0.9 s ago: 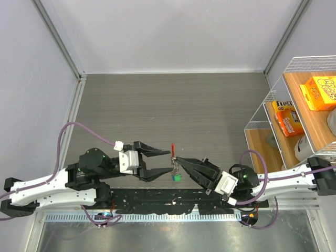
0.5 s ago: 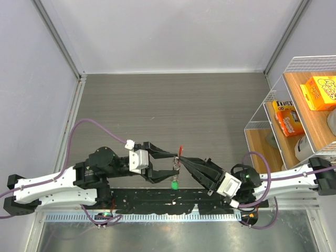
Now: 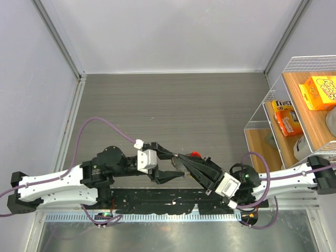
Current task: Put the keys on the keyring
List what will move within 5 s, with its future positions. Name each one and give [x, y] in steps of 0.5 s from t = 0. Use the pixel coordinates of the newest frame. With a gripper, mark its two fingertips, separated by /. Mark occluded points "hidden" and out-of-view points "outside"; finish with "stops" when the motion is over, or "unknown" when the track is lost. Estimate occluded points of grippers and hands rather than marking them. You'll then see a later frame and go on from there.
red-handled metal keyring with tagged keys: [185, 163] [174, 170] [175, 168] [176, 167] [165, 158] [155, 150] [153, 150] [153, 147] [159, 139] [179, 140] [192, 148]
robot's left gripper: [183, 158]/[185, 173] [184, 162]/[185, 165] [184, 163]/[184, 166] [180, 163]/[180, 166] [165, 152]/[167, 154] [159, 143]/[160, 145] [156, 143]/[158, 144] [155, 141]/[156, 142] [160, 131]/[161, 132] [179, 130]/[181, 131] [184, 127]/[191, 129]
robot's right gripper: [178, 156]/[178, 156] [177, 158]/[177, 157] [176, 161]/[179, 157] [193, 161]/[204, 146] [193, 146]/[206, 134] [191, 137]/[208, 129] [189, 122]/[208, 116] [185, 113]/[203, 105] [188, 123]/[205, 118] [198, 132]/[215, 129] [199, 135]/[217, 133]

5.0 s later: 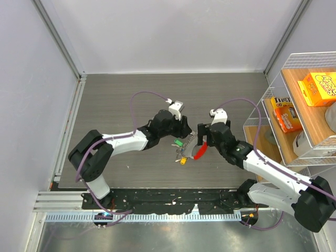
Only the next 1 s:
robot's left gripper: [184, 127]/[191, 129] [164, 120]/[176, 126] [139, 126]/[156, 134]
robot's right gripper: [199, 135]/[217, 133] [198, 138]/[215, 136] [189, 137]/[206, 133]

